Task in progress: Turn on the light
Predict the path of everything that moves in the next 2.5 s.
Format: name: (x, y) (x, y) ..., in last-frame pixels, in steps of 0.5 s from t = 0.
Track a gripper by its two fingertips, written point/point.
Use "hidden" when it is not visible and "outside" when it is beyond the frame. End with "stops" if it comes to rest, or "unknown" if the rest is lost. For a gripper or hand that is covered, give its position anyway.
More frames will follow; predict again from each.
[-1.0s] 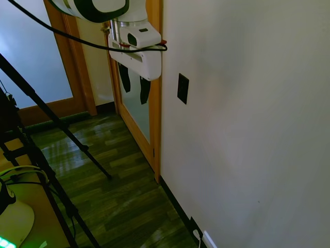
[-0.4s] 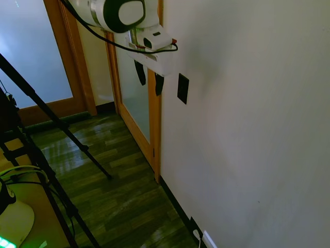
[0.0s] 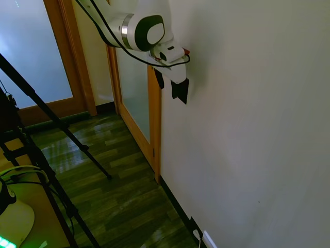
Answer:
robot gripper: (162, 89)/(174, 99) (174, 94)/(185, 102) (175, 92)/(184, 99) (179, 94)/(182, 96) stops

